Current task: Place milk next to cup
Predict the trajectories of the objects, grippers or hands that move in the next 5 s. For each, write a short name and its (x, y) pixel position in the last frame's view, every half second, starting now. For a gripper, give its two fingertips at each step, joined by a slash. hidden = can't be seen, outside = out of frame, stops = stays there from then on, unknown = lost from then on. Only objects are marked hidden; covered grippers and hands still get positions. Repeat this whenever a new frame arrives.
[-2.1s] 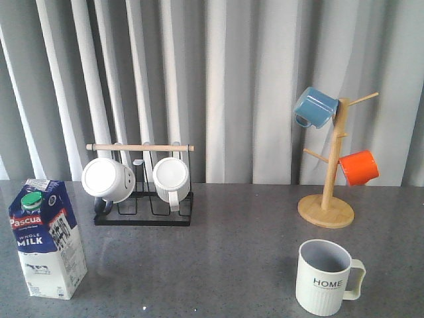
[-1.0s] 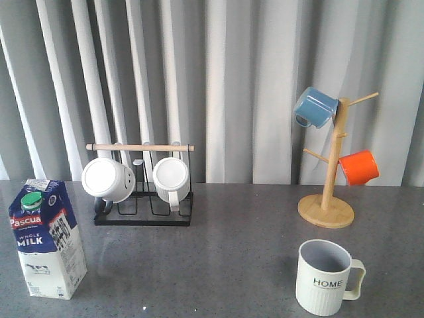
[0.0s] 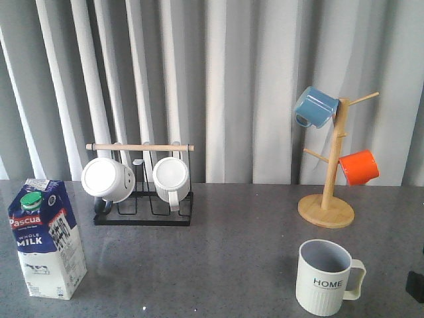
white HOME mug: (328, 278) (328, 278) (328, 278) (328, 278) (328, 278) (328, 278) (328, 278) (297, 269) (259, 259) (233, 256) (214, 259)
robot's left gripper: outside outside outside/(7, 219) outside/(3, 218) stops
robot's right gripper: outside (417, 248)/outside (402, 251)/outside (387, 269)/outside (393, 296)/outside (373, 296)/(410, 294) (357, 284)/(390, 281) (359, 270)/(369, 269) (291, 255)/(292, 255) (233, 246)/(234, 246) (227, 260)/(236, 259)

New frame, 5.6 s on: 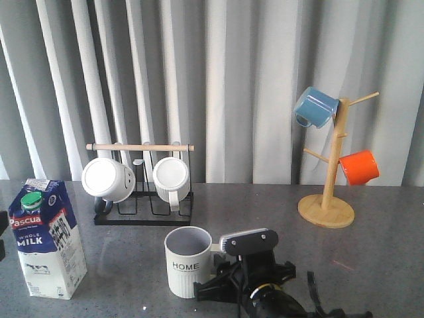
blue and white milk carton: (48, 239) (48, 239) (48, 239) (48, 239) (48, 239) (48, 239) (50, 236) (54, 229) (58, 223) (59, 208) (93, 223)
robot's left gripper: outside/(1, 219) outside/(1, 219) outside/(1, 219) outside/(1, 219) outside/(1, 219) outside/(12, 194) (2, 197)/(46, 192) (29, 210)/(65, 206) (49, 197)/(66, 196) (49, 180)/(67, 179) (81, 194)/(102, 193)
robot's right gripper: (217, 258)/(235, 255) (252, 276)/(271, 271) (354, 193)/(378, 186) (410, 189)/(410, 189) stops

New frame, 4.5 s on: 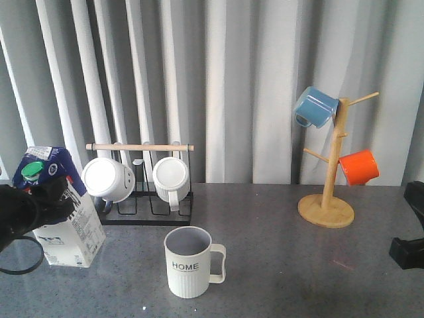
blue and white milk carton: (59, 207) (94, 224) (135, 236) (138, 238) (140, 240) (141, 240) (141, 241) stops
robot's left gripper: (49, 180)/(67, 179) (81, 195)/(101, 193) (121, 208)/(141, 205) (124, 218)/(144, 216) (133, 214)/(153, 214) (136, 214)/(156, 215) (131, 218)/(150, 216) (127, 226)/(168, 225) (85, 156)/(125, 148) (82, 121)/(82, 121) (185, 204)/(185, 204)

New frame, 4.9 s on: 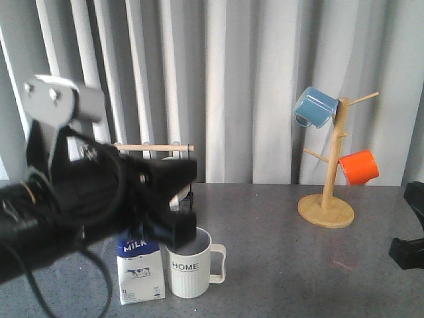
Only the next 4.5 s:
robot's left gripper: (190, 165)/(190, 165) outside outside outside stops
robot's right gripper: (410, 190)/(410, 190) (410, 190)/(410, 190) (410, 190)/(410, 190) (410, 190)/(410, 190) (410, 190)/(410, 190) outside outside stops

